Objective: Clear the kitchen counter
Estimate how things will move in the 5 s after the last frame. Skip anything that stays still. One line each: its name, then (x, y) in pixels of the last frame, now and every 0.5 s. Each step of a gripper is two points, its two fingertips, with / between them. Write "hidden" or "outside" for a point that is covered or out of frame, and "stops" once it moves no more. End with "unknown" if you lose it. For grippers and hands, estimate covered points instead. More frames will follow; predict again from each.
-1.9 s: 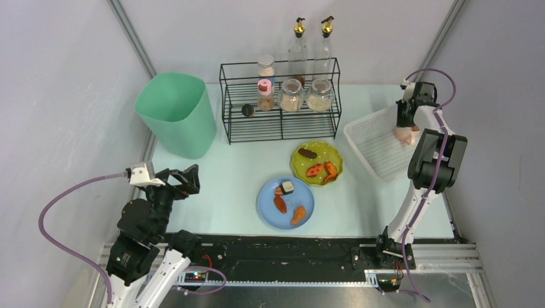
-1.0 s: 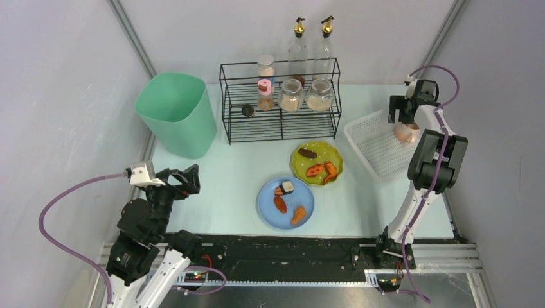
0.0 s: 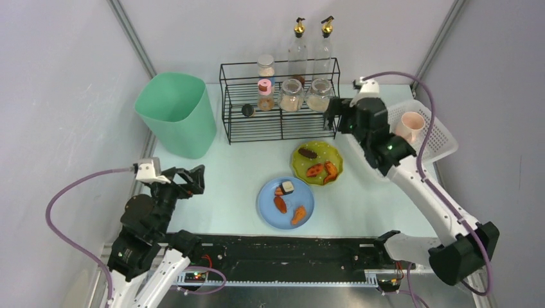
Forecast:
blue plate: (285, 203) (285, 203) (285, 203) (286, 203) (290, 204) (294, 206) (291, 209) (287, 196) (276, 159) (241, 113) (198, 85)
black and white sushi piece: (287, 187) (287, 187) (287, 187) (288, 187) (292, 188) (297, 191) (294, 193) (290, 179) (275, 142) (236, 98) (187, 73)
small striped salmon piece: (279, 191) (279, 191) (279, 191) (280, 191) (284, 191) (288, 193) (286, 195) (281, 181) (266, 147) (229, 106) (184, 83)
red-brown meat piece: (280, 204) (280, 204) (280, 204) (281, 204) (284, 205) (288, 207) (285, 209) (281, 197) (269, 162) (236, 119) (196, 98)
orange fried drumstick: (298, 214) (298, 214) (298, 214) (298, 215) (301, 217) (304, 221) (302, 224) (299, 211) (290, 174) (260, 125) (219, 92)
robot's left gripper: (176, 167)/(202, 165) (222, 174)/(244, 177) (241, 188)/(264, 189) (253, 200)/(273, 201) (267, 200)/(278, 200) (271, 201)/(274, 201) (268, 204)/(268, 204) (264, 196)/(264, 196) (252, 155)/(252, 155) (216, 120)/(216, 120) (174, 100)/(174, 100)
robot's right gripper: (327, 113)/(353, 113) (309, 151)/(332, 150) (308, 175)/(331, 174) (308, 177)/(332, 176) (309, 178)/(332, 177) (308, 179)/(331, 178) (309, 179)/(333, 177) (318, 174)/(342, 172) (330, 170)/(355, 169) (322, 174)/(346, 172) (315, 176)/(339, 173)

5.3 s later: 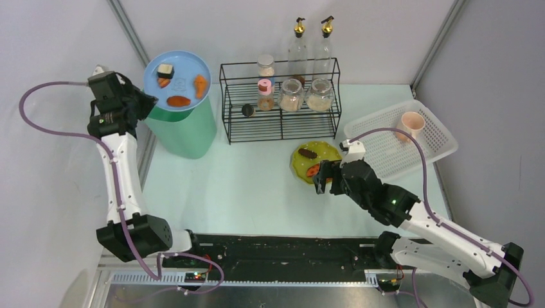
blue plate: (177, 81) (154, 86) (143, 93) (142, 92) (146, 89) (151, 79) (152, 77) (156, 71) (203, 87) (242, 119) (258, 144)
black and white sushi piece: (165, 71) (141, 78) (140, 90) (150, 94) hidden hidden hidden hidden hidden hidden hidden
small striped salmon piece: (163, 82) (140, 88) (141, 100) (150, 104) hidden hidden hidden hidden hidden hidden hidden
red-brown meat piece: (178, 101) (159, 106) (150, 111) (154, 112) hidden hidden hidden hidden hidden hidden hidden
orange fried drumstick: (200, 86) (177, 89) (165, 97) (165, 100) (168, 102) hidden hidden hidden hidden hidden hidden
robot's left gripper: (155, 99)/(155, 99) (133, 105)/(133, 105) (120, 111)/(120, 111) (120, 107)/(120, 107) (126, 101)/(126, 101) (135, 87)/(135, 87) (138, 85)/(138, 85) (141, 83)/(141, 83) (160, 89)/(160, 89) (222, 126)/(222, 126) (232, 150)/(232, 150)
robot's right gripper: (314, 177)/(337, 174) (311, 178)/(334, 174) (308, 177)/(331, 173) (306, 180)/(328, 175) (305, 182)/(327, 177) (306, 183)/(328, 178) (307, 184)/(328, 179) (307, 184)/(328, 179) (305, 182)/(326, 177) (296, 169)/(317, 162) (288, 163)/(309, 158)

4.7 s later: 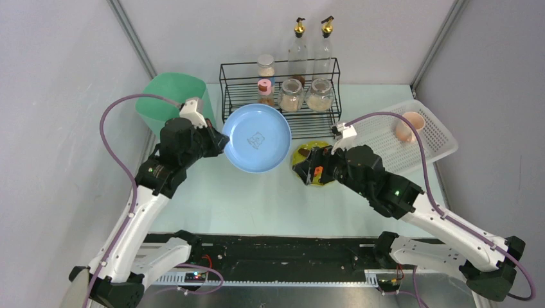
blue plate: (256, 138) (259, 148) (262, 158) (278, 151) (318, 133) (372, 132) (384, 137) (383, 141) (381, 145) (381, 152) (381, 154)
robot's left gripper: (227, 138)/(227, 138) (232, 155)/(232, 155) (234, 156)/(234, 156) (231, 160)/(243, 159) (225, 161)/(245, 161) (222, 167)/(244, 168) stops
robot's right gripper: (294, 166)/(315, 160) (284, 161)/(304, 157) (285, 159)/(292, 158) (291, 157)/(291, 157) (347, 137)/(347, 137) (393, 148)/(393, 148) (404, 155)/(404, 155) (399, 160)/(399, 160) (394, 151)/(400, 160) (396, 155)/(405, 165) (394, 148)/(405, 158)

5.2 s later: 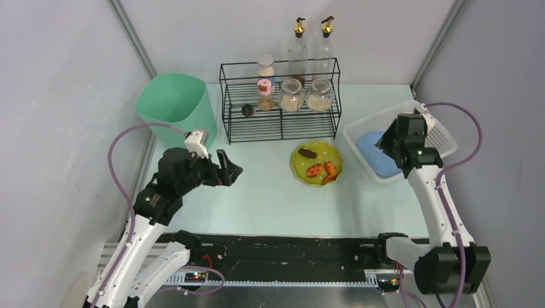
green dotted plate: (317, 163) (317, 163) (317, 163) (317, 163) (317, 163) (317, 163) (317, 163) (317, 163) (311, 166) (299, 174) (291, 179)
dark brown food piece: (307, 153) (307, 153) (307, 153) (307, 153) (307, 153) (307, 153) (307, 153) (308, 153) (303, 155) (293, 161) (285, 167)
red-orange chicken wing: (314, 170) (314, 170) (314, 170) (314, 170) (314, 170) (314, 170) (314, 170) (313, 170) (306, 173) (294, 180) (286, 186)
orange shrimp: (330, 172) (330, 172) hidden hidden hidden (330, 172) (330, 172) (328, 172) (320, 177) (308, 186) (300, 192)
robot's left gripper: (219, 167)/(241, 169) (219, 167)/(241, 169) (226, 171)/(247, 173) (248, 178)/(270, 179) (267, 179)/(288, 176) (278, 177)/(297, 173) (287, 174)/(300, 171) (292, 171)/(297, 170) (289, 168)/(289, 168) (273, 177)/(273, 177) (268, 182)/(268, 182)
robot's right gripper: (381, 143)/(394, 151) (331, 154)/(345, 155) (310, 167)/(335, 166) (311, 172)/(335, 171) (320, 179)/(344, 180) (324, 182)/(348, 183) (326, 183)/(349, 184) (326, 183)/(350, 185) (326, 186)/(349, 188) (321, 191)/(342, 193) (316, 194)/(331, 197)

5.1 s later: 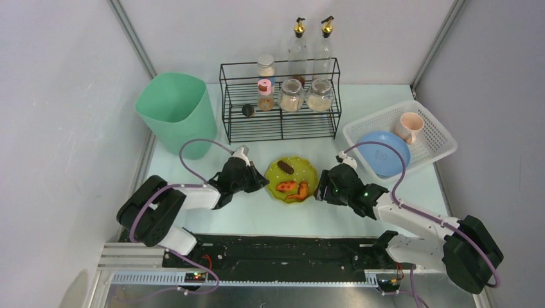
green dotted plate: (291, 180) (290, 181) (291, 183) (291, 183) (289, 183) (289, 184) (290, 189) (295, 189) (299, 190) (298, 192) (296, 193)
dark brown food piece: (285, 168) (285, 168) (287, 169) (287, 170) (286, 170) (285, 171) (288, 175) (293, 175) (297, 176) (295, 178) (292, 178)
red-orange chicken wing: (286, 186) (285, 187) (285, 189) (285, 189) (284, 189) (282, 190) (284, 194) (288, 194) (291, 195) (290, 199) (287, 200)
orange shrimp: (300, 192) (299, 194) (298, 196) (297, 198) (295, 198) (294, 198) (295, 204) (299, 204) (303, 205) (302, 208) (300, 208)
robot's left gripper: (268, 182)/(268, 182) (267, 182)/(267, 182) (267, 183)/(267, 183) (267, 182)/(267, 182) (265, 182)/(265, 182) (265, 181)/(265, 181) (265, 188)/(270, 185) (265, 191)/(271, 187) (267, 194)/(273, 190) (271, 200)/(278, 196) (271, 197)/(277, 194)
robot's right gripper: (315, 193)/(329, 196) (313, 189)/(322, 193) (311, 187)/(318, 190) (312, 186)/(318, 189) (309, 182)/(312, 183) (309, 186)/(311, 187) (310, 192)/(312, 193) (317, 192)/(319, 194) stops

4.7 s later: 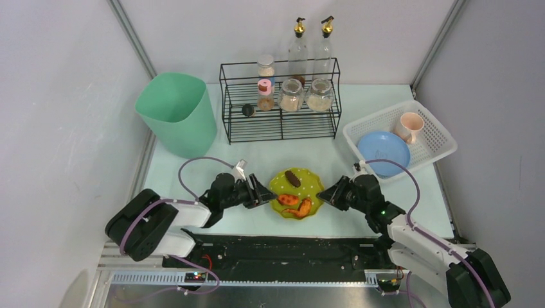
green dotted plate: (296, 193) (296, 192) (293, 193) (292, 193) (290, 189) (285, 181) (273, 158) (242, 132) (204, 106) (172, 96) (152, 100)
dark brown food piece: (292, 179) (291, 178) (289, 178) (288, 178) (285, 173) (279, 165) (265, 143) (232, 120) (191, 98) (156, 89) (135, 94)
red-orange chicken wing: (288, 200) (287, 201) (285, 202) (284, 202) (282, 199) (277, 191) (266, 169) (238, 143) (205, 117) (176, 105) (158, 109)
orange shrimp: (301, 208) (300, 208) (298, 209) (298, 209) (296, 206) (292, 198) (282, 174) (255, 145) (221, 114) (193, 100) (174, 104)
robot's left gripper: (271, 199)/(277, 195) (269, 195)/(275, 192) (270, 193)/(275, 191) (272, 193)/(272, 193) (270, 188)/(271, 188) (263, 180)/(263, 180) (252, 164)/(252, 163) (225, 125)/(225, 124) (186, 106)/(186, 105) (156, 113)/(156, 112) (132, 112)/(133, 110)
robot's right gripper: (318, 195)/(319, 196) (317, 194)/(319, 196) (315, 195)/(317, 196) (314, 195)/(316, 196) (313, 190)/(315, 191) (312, 180)/(317, 183) (317, 177)/(323, 181) (317, 179)/(324, 183) (316, 180)/(322, 183) (312, 180)/(318, 184) (311, 180)/(317, 183)

